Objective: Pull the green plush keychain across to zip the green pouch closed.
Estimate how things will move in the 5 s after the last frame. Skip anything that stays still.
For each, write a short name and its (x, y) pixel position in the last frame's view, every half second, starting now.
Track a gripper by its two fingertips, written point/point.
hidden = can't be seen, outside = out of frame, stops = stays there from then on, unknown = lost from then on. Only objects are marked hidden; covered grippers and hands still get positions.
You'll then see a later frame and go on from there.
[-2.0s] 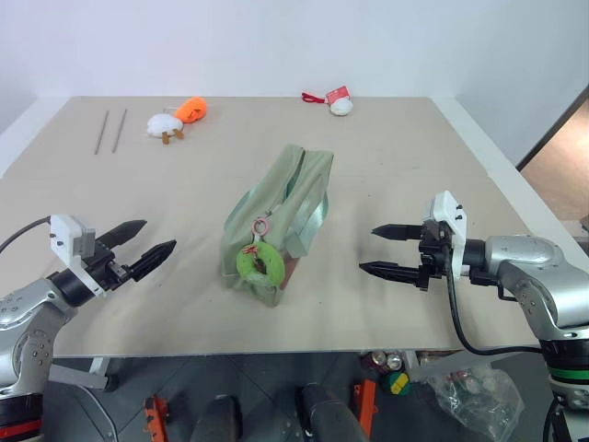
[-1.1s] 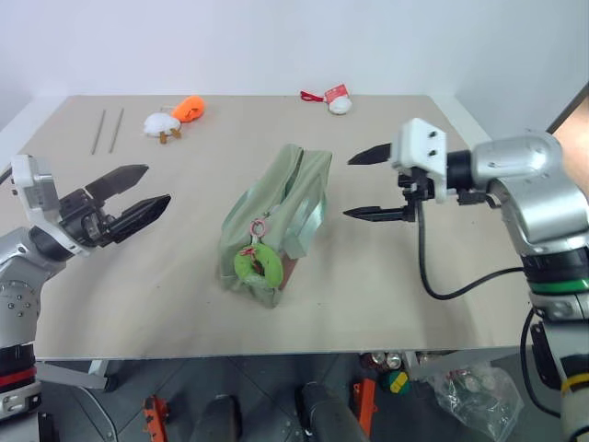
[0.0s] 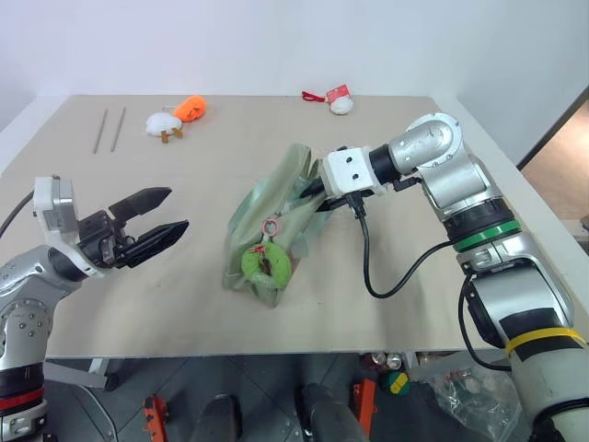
green zip pouch: (276, 224) (289, 207) (327, 208) (331, 211) (311, 211) (295, 209) stops
green plush keychain: (266, 262) (271, 237) (288, 227) (270, 210) (238, 203) (214, 193) stops
left gripper: (172, 190)/(189, 222) (179, 194)/(196, 226) (197, 170)/(211, 215) (198, 163)/(210, 209) (202, 166)/(212, 210) (198, 166)/(208, 206) (190, 168)/(202, 202) (189, 183)/(201, 215) (187, 202)/(200, 232) (182, 203)/(197, 237) (189, 191)/(204, 224)
right gripper: (300, 196)/(315, 212) (327, 191)/(329, 203) (363, 187)/(358, 199) (350, 195)/(345, 209) (318, 196)/(311, 215) (303, 169)/(295, 194) (349, 149)/(338, 173) (385, 179)/(372, 203) (371, 200)/(357, 224) (367, 205)/(355, 222) (362, 214)/(355, 220)

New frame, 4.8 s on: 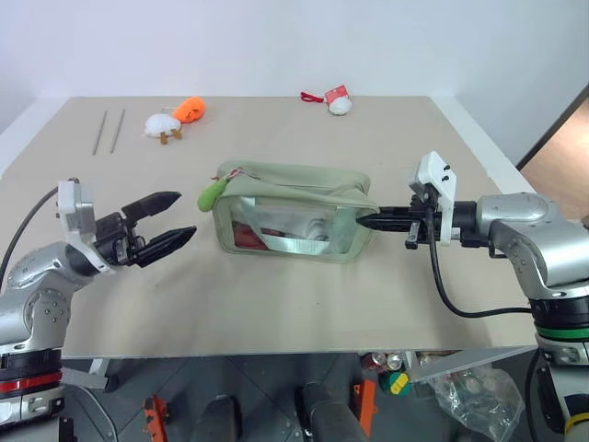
green plush keychain: (213, 193) (214, 192) (213, 191) (212, 191) (216, 155) (251, 153) (271, 171) (269, 172) (270, 173) (273, 174) (276, 178)
left gripper: (181, 194)/(197, 227) (202, 187)/(215, 219) (201, 186)/(214, 209) (202, 188)/(211, 200) (208, 153)/(213, 158) (240, 145)/(246, 160) (245, 158)/(256, 187) (216, 177)/(228, 201) (219, 201)/(226, 216) (227, 205)/(231, 210) (230, 210)/(234, 213)
right gripper: (362, 214)/(355, 220) (362, 214)/(355, 219) (362, 214)/(355, 219) (362, 214)/(355, 219) (362, 214)/(355, 219) (362, 214)/(355, 219) (361, 213)/(355, 219) (360, 213)/(353, 218) (360, 213)/(354, 219) (362, 214)/(356, 221) (394, 190)/(380, 212)

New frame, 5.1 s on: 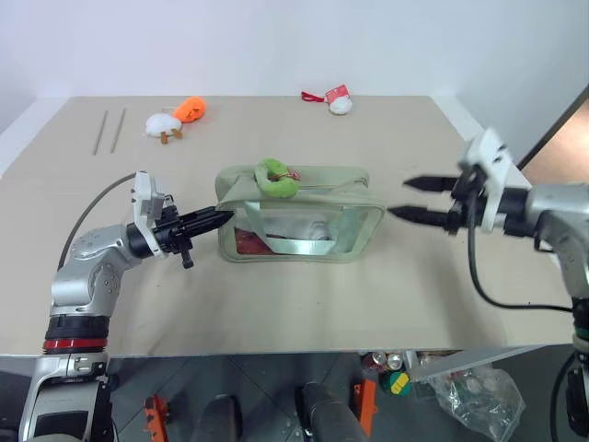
green zip pouch: (298, 214) (302, 214) (307, 214) (310, 213) (314, 214) (312, 214) stops
green plush keychain: (277, 179) (282, 179) (286, 180) (291, 180) (297, 180) (301, 179) (303, 177) (302, 176) (300, 174) (333, 171) (428, 172)
left gripper: (230, 211)/(235, 214) (234, 210)/(238, 213) (238, 209)/(242, 213) (241, 208)/(245, 211) (245, 207)/(250, 211) (243, 207)/(247, 211) stops
right gripper: (402, 183)/(387, 210) (349, 177)/(338, 211) (297, 171)/(289, 212) (290, 174)/(284, 204) (301, 182)/(293, 196) (311, 175)/(303, 196) (317, 168)/(307, 196) (314, 170)/(305, 190) (310, 171)/(304, 184) (344, 167)/(339, 174) (430, 180)/(425, 187)

